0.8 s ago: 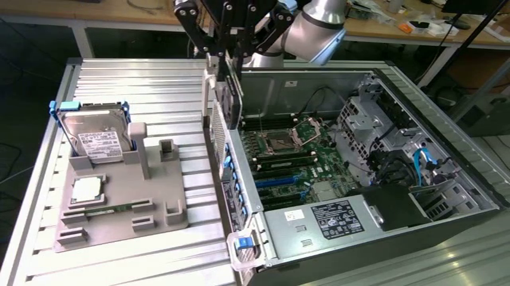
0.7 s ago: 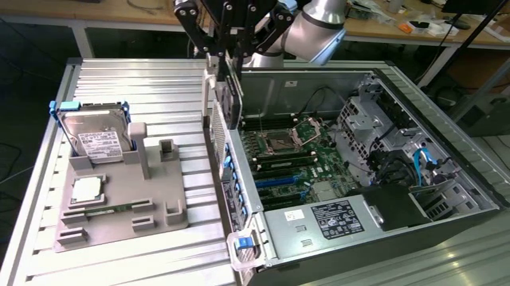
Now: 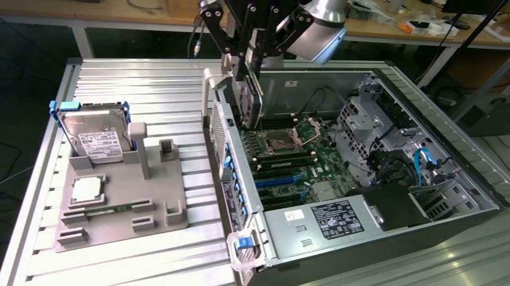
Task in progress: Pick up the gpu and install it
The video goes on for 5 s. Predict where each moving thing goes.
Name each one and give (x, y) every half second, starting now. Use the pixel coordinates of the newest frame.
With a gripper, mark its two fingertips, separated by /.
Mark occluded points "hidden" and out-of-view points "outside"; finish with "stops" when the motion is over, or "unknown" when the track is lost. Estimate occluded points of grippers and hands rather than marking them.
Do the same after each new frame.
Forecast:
graphics card with black fan: (247, 92) (258, 91) (269, 90) (279, 90) (289, 89) (298, 89) (304, 87) (313, 87) (318, 85) stops
gripper: (251, 76)/(239, 76) (261, 75)/(250, 76) (272, 75)/(260, 75) (282, 75)/(271, 75) (294, 74)/(283, 75) (302, 74)/(291, 75) (309, 74)/(299, 74) (317, 74)/(308, 74) (325, 74)/(315, 74) stops

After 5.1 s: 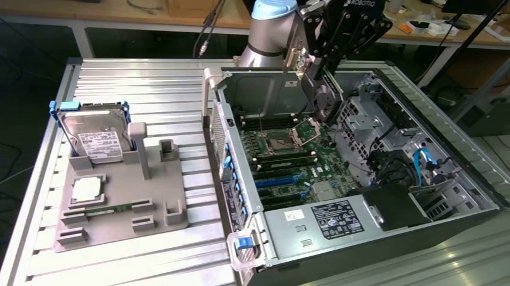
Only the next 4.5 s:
graphics card with black fan: (320, 85) (318, 85) (317, 84) (316, 84) (314, 83) (312, 83) (309, 83) (307, 84) stops

